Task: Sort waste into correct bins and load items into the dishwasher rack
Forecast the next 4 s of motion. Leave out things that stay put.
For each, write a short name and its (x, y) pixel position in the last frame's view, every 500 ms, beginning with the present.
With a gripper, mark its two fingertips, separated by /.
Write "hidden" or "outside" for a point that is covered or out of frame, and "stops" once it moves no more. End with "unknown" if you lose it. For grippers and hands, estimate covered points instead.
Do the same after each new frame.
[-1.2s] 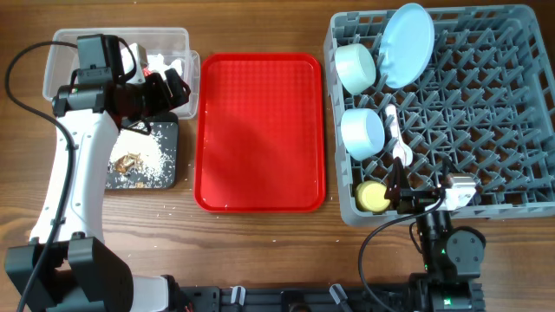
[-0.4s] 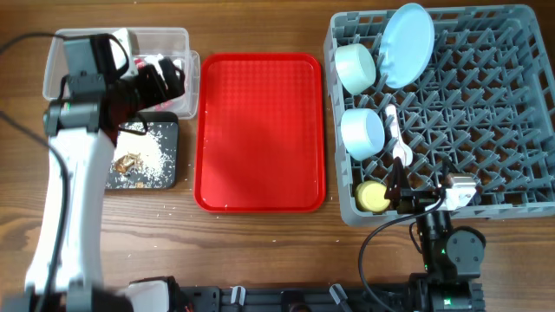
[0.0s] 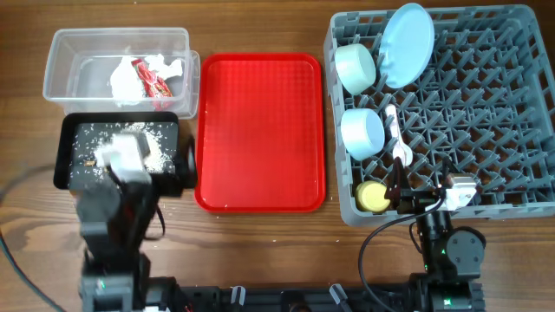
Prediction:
robot's left gripper: (143, 135)/(190, 137) (149, 164)/(194, 167) stops

